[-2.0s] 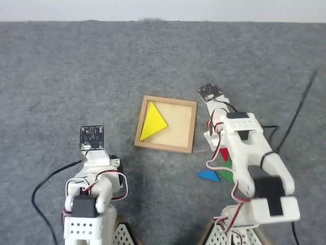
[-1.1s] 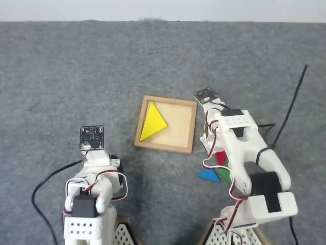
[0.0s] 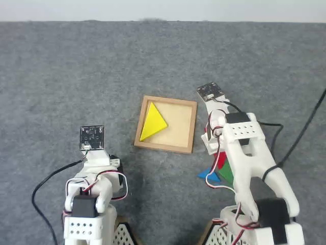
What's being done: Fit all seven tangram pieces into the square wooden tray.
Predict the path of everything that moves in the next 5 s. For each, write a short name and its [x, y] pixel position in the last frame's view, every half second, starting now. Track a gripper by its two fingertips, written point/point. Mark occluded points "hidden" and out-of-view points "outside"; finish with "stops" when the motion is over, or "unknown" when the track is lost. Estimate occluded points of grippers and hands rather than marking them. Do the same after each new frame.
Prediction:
red triangle: [220, 146] [220, 144] [222, 143] [222, 142] [219, 140] stops
right gripper: [210, 141]/[227, 134] [209, 145]/[225, 137] [214, 140]/[229, 132] [214, 140]/[229, 132] [212, 140]/[228, 131] [208, 144]/[224, 134] [206, 142]/[221, 132] [205, 143]/[220, 132] [207, 139]/[222, 129] stops

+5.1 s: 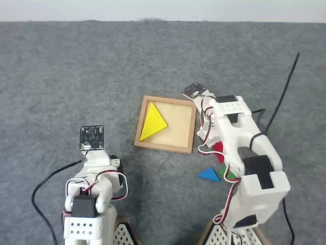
red triangle: [218, 140] [220, 143] [221, 144] [221, 144] [221, 143] [220, 140] [220, 137] [220, 138] [217, 141] [205, 130] [189, 115]
right gripper: [208, 137]/[224, 128] [210, 138]/[227, 131] [211, 138]/[229, 133] [212, 139]/[229, 133] [211, 138]/[228, 131] [211, 137]/[227, 128] [210, 135]/[225, 125] [210, 138]/[225, 127] [209, 141]/[225, 132] [197, 131]/[212, 122] [181, 117]/[196, 109]

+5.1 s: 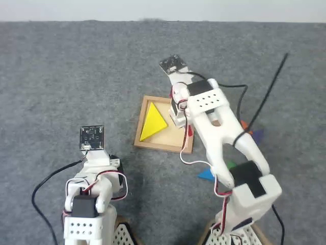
red triangle: [186, 112] [187, 107] [181, 102] [178, 104] [180, 107] [183, 108] [183, 108] [181, 106] [177, 108] [173, 110] [170, 111]
right gripper: [178, 114]/[193, 106] [179, 102]/[194, 108] [175, 96]/[188, 106] [167, 98]/[181, 108] [169, 100]/[182, 106] [181, 99]/[193, 98] [182, 97]/[190, 94] [186, 99]/[192, 96] [184, 106]/[189, 104] [182, 114]/[187, 111] [194, 121]/[199, 118]

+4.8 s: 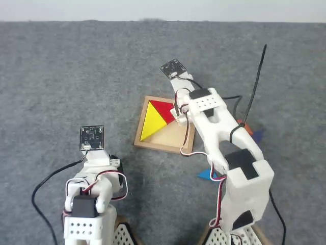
orange parallelogram: [238, 125] [238, 125] [238, 125] [238, 125] [238, 125] hidden [237, 124] [235, 122] [232, 119] [228, 116] [202, 124]
green square: hidden hidden [230, 171] [230, 171] [231, 172] [238, 166] [241, 163] [241, 163] [241, 163] [241, 163] hidden
right gripper: [181, 118]/[185, 116] [214, 124]/[219, 122] [234, 133]/[240, 130] [227, 159]/[232, 154] [222, 167]/[226, 162] [229, 156]/[234, 151] [232, 137]/[241, 129] [230, 126]/[240, 116] [227, 123]/[237, 114] [225, 120]/[233, 111] [198, 128]/[206, 120]

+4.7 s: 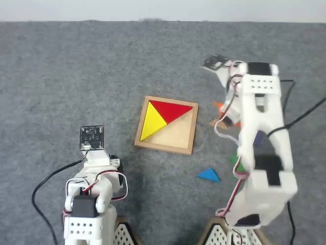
orange parallelogram: [227, 114] [185, 130] [169, 135] [173, 129] [175, 127] [175, 128] [174, 134] [172, 139] stops
right gripper: [224, 119]/[232, 110] [181, 135]/[189, 126] [166, 139]/[174, 130] [169, 134]/[178, 125] [171, 131]/[180, 124] [171, 132]/[179, 124] [171, 135]/[179, 128] [168, 139]/[176, 132] [173, 139]/[179, 133] [182, 137]/[187, 133] [181, 148]/[185, 144]

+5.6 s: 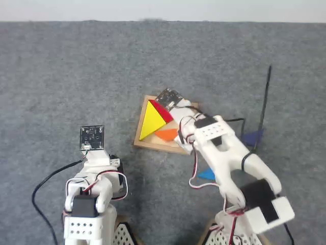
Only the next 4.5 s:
orange parallelogram: [171, 134] [170, 131] [170, 128] [170, 128] [171, 128] [173, 125] [184, 117] stops
right gripper: [182, 142]/[187, 138] [185, 132]/[189, 128] [186, 121]/[191, 118] [179, 126]/[184, 122] [170, 137]/[175, 133] [170, 136]/[174, 132] [186, 126]/[190, 122] [183, 120]/[188, 116] [190, 119]/[194, 116] [193, 120]/[197, 117]

